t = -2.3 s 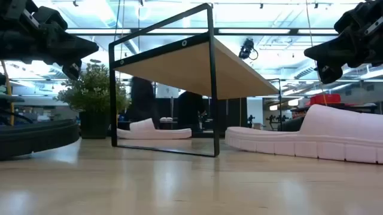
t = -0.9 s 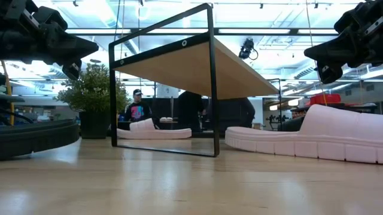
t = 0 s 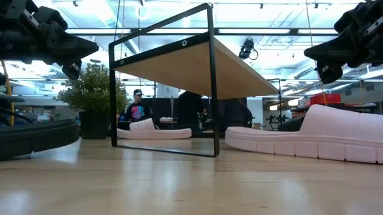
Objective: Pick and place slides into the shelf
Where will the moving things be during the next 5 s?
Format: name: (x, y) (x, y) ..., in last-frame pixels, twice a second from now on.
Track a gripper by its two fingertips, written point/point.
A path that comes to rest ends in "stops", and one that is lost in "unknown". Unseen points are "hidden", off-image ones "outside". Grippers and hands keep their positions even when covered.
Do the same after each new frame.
robot's left gripper: (97, 47)/(95, 44) (96, 46)/(95, 44) (96, 46)/(95, 44) (96, 47)/(95, 45) (96, 47)/(95, 46) (96, 47)/(96, 45) (92, 45)/(92, 41) (81, 33)/(79, 23) (87, 10)/outside outside outside
robot's right gripper: (309, 38)/(308, 39) (309, 38)/(308, 39) (309, 38)/(308, 39) (309, 38)/(308, 39) (309, 36)/(308, 37) (304, 33)/(304, 35) (301, 39)/(301, 41) (301, 38)/(301, 39) (328, 15)/(328, 16) outside (379, 8)/(379, 10)

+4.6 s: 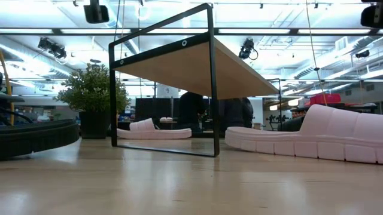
pink slide sandal: (317, 137) (317, 137) (317, 137) (317, 137) (317, 137) (317, 137) (317, 137) (317, 137) (314, 136) (311, 136) (306, 136)

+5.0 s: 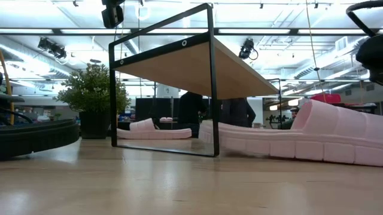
pink slide sandal: (306, 136) (330, 124) (332, 28) (285, 5) (239, 9) (221, 16) (211, 23) (203, 25) (206, 28) stops
robot's left gripper: outside outside (149, 1)/outside outside outside outside stops

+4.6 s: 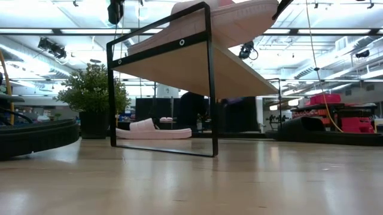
pink slide sandal: (206, 29) (207, 30) (209, 32) (209, 32) (209, 33) (209, 33) (206, 33) (207, 32) (213, 29) stops
robot's right gripper: outside outside outside/(281, 2) outside/(281, 2) (263, 1)/(290, 10) (248, 11)/(278, 25) (261, 13)/(267, 16) (264, 10)/(271, 13) (271, 5)/(277, 8) (271, 3)/(276, 6) outside/(285, 4)

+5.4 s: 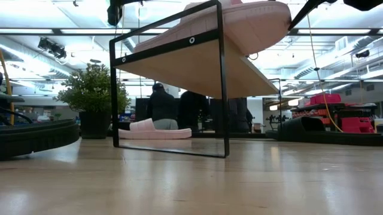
robot's left gripper: outside outside (152, 1)/outside (151, 21)/(154, 14) (149, 27)/(152, 20) (148, 29)/(151, 22) (147, 33)/(150, 27) (147, 35)/(150, 29) stops
robot's right gripper: outside/(289, 4) outside outside outside/(270, 8) (229, 5)/(235, 20) (206, 12)/(212, 28) (185, 16)/(191, 31) (174, 18)/(180, 32) (171, 27)/(177, 41) (171, 26)/(177, 40) (181, 10)/(186, 25)

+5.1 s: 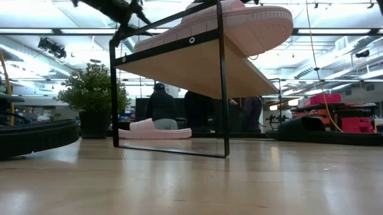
robot's left gripper: (154, 34)/(157, 28) (170, 43)/(173, 39) (173, 72)/(177, 69) (160, 85)/(164, 84) (156, 91)/(160, 91) (156, 107)/(160, 107) (155, 106)/(165, 107) (148, 118)/(159, 121) (148, 119)/(157, 124) (147, 122)/(153, 126) (150, 123)/(153, 125)
robot's right gripper: (186, 1)/(190, 16) outside/(204, 5) outside/(206, 8) (208, 3)/(213, 17) (214, 9)/(219, 22) (212, 6)/(217, 19) stops

